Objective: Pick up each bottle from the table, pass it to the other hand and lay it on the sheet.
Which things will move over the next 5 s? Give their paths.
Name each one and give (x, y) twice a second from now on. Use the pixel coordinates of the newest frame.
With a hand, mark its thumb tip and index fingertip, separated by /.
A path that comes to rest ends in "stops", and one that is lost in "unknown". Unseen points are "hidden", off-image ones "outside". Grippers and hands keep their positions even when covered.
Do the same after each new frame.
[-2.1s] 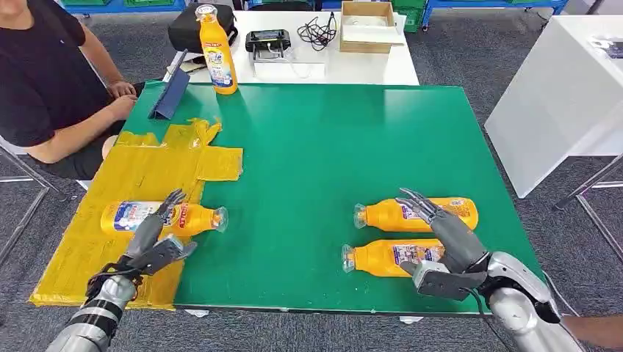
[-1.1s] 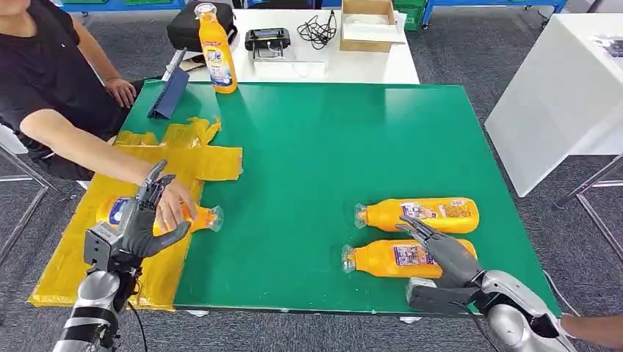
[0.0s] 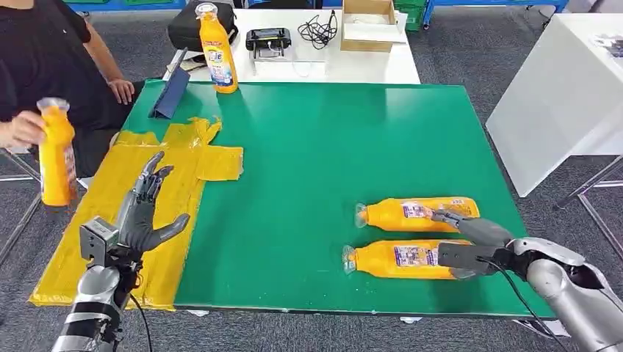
orange detergent bottle: (57, 154) (104, 127) (151, 100) (198, 74) (198, 73) (200, 69) (202, 63) stops
orange detergent bottle: (412, 258) (401, 253) (390, 248) (379, 243) (370, 241) (336, 227) (330, 182) (333, 191) (334, 186) (324, 185) (312, 186)
orange detergent bottle: (419, 215) (413, 209) (407, 203) (401, 197) (402, 198) (406, 198) (412, 198) stops
left robot hand: (188, 216)/(172, 167) (195, 211)/(181, 162) (203, 206)/(190, 156) (210, 200)/(199, 151) (210, 201)/(201, 152) (205, 206)/(207, 160) (216, 223)/(227, 187) (208, 228)/(226, 221) (205, 222)/(228, 212) (213, 227)/(235, 199) (225, 236)/(242, 188)
right robot hand: (450, 272)/(429, 216) (437, 269)/(420, 219) (425, 266)/(410, 222) (413, 263)/(400, 226) (403, 265)/(396, 227) (357, 267)/(364, 222) (322, 238)/(359, 192) (323, 246)/(363, 200) (323, 243)/(364, 196) (318, 241)/(356, 195) (311, 241)/(347, 195)
human hand on the left: (43, 118)/(47, 126) (89, 96)/(95, 104) (134, 74)/(143, 82) (180, 53)/(192, 60) (116, 98)/(122, 106) (123, 117)/(130, 122) (127, 110)/(132, 116) stops
human hand on the right: (111, 89)/(121, 103) (110, 95)/(119, 107) (110, 100)/(117, 111) (109, 105)/(115, 115) (104, 103)/(113, 114) (102, 97)/(113, 111) (107, 93)/(117, 107) stops

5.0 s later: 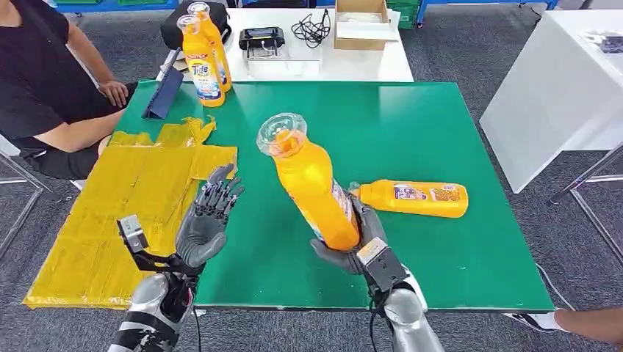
orange detergent bottle: (312, 186) (259, 217) (242, 231) (236, 238) (237, 240) (237, 242) (235, 243) (237, 243) (237, 242) (216, 233) (208, 225)
left robot hand: (225, 236)/(242, 188) (238, 250)/(245, 202) (244, 261)/(261, 209) (252, 267)/(268, 209) (253, 266)/(265, 217) (250, 266)/(263, 228) (249, 266)/(262, 230) (253, 267)/(261, 229) (259, 265)/(250, 221) (235, 252)/(226, 214) (222, 243)/(223, 205)
right robot hand: (311, 241)/(347, 195) (277, 266)/(292, 212) (267, 281)/(276, 225) (259, 291)/(270, 235) (258, 294)/(270, 238) (259, 295)/(268, 239) (258, 295)/(267, 239) (264, 291)/(273, 232) (291, 275)/(301, 206) (302, 274)/(314, 207) (313, 272)/(325, 205)

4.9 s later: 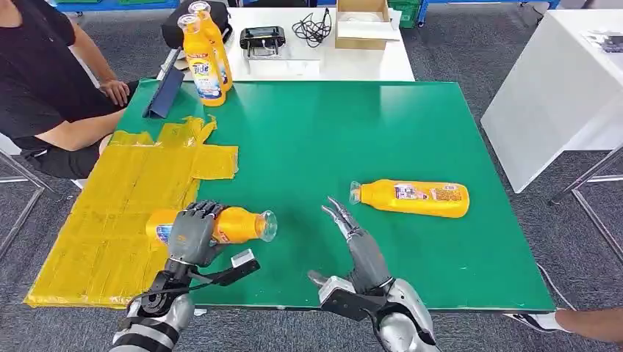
orange detergent bottle: (209, 226) (205, 222) (197, 217) (199, 198) (180, 196) (115, 185) (96, 186) (73, 158) (73, 124) (166, 91) (206, 79)
left robot hand: (223, 244)/(223, 206) (216, 238)/(221, 201) (208, 233)/(214, 196) (202, 225)/(208, 182) (220, 213)/(201, 170) (176, 210)/(186, 175) (182, 210)/(193, 172) (184, 206)/(196, 163) (187, 201)/(199, 154) (192, 197)/(206, 151) (202, 199)/(218, 154)
right robot hand: (310, 273)/(322, 206) (325, 265)/(338, 199) (326, 259)/(338, 192) (340, 239)/(353, 176) (346, 236)/(361, 173) (371, 230)/(387, 172) (390, 217)/(405, 170) (401, 214)/(414, 168) (412, 216)/(421, 169) (429, 230)/(430, 185) (422, 236)/(428, 194)
human hand on the left: (127, 110)/(132, 116) (128, 103)/(134, 109) (101, 88)/(118, 91) (128, 151)/(126, 166) (149, 177)/(141, 208) (91, 160)/(89, 181) (117, 168)/(122, 188) (77, 135)/(88, 154) (52, 95)/(67, 110) (154, 64)/(166, 75) (163, 50)/(174, 59)

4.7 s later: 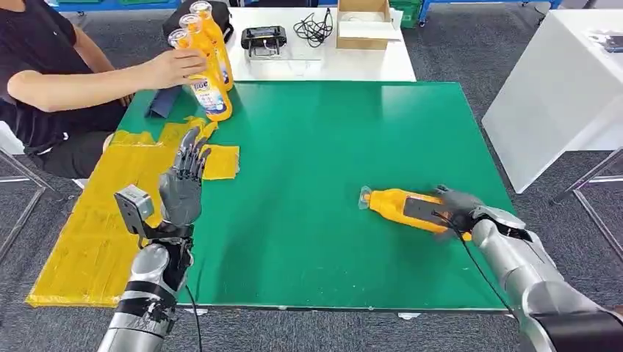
orange detergent bottle: (420, 212) (407, 203) (382, 196) (312, 200) (262, 211) (254, 216) (253, 217) (257, 217) (255, 215) (249, 202) (213, 199)
left robot hand: (195, 195)/(209, 150) (208, 201)/(224, 156) (220, 208)/(237, 166) (233, 220)/(246, 184) (249, 219)/(258, 182) (258, 225)/(269, 188) (261, 227)/(272, 193) (266, 227)/(277, 199) (266, 224)/(274, 196) (265, 220)/(261, 175) (242, 220)/(238, 172)
right robot hand: (435, 236)/(433, 192) (414, 235)/(425, 195) (383, 236)/(405, 199) (316, 245)/(337, 202) (276, 260)/(289, 206) (272, 265)/(283, 209) (273, 264)/(282, 208) (275, 264)/(284, 208) (271, 260)/(281, 204) (282, 242)/(291, 180) (325, 206)/(335, 143)
human hand on the left: (195, 52)/(206, 60) (142, 49)/(152, 58) (105, 59)/(113, 67) (128, 107)/(134, 113) (129, 104)/(135, 110) stops

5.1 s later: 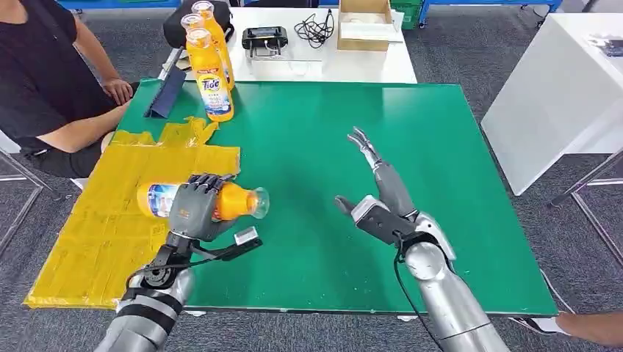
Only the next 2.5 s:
orange detergent bottle: (201, 201) (181, 214) (169, 211) (172, 209) stops
left robot hand: (235, 221)/(234, 176) (211, 231)/(214, 191) (206, 228)/(201, 182) (211, 235)/(213, 182) (208, 237)/(218, 175) (200, 233)/(214, 165)
right robot hand: (337, 198)/(348, 136) (359, 189)/(349, 135) (356, 205)/(346, 153) (354, 211)/(348, 156) (355, 228)/(354, 160) (358, 250)/(360, 163)
human hand on the left: (130, 101)/(136, 107) (130, 101)/(136, 107) (129, 104)/(135, 110) (114, 92)/(121, 99) (138, 118)/(143, 131) (190, 167)/(189, 189)

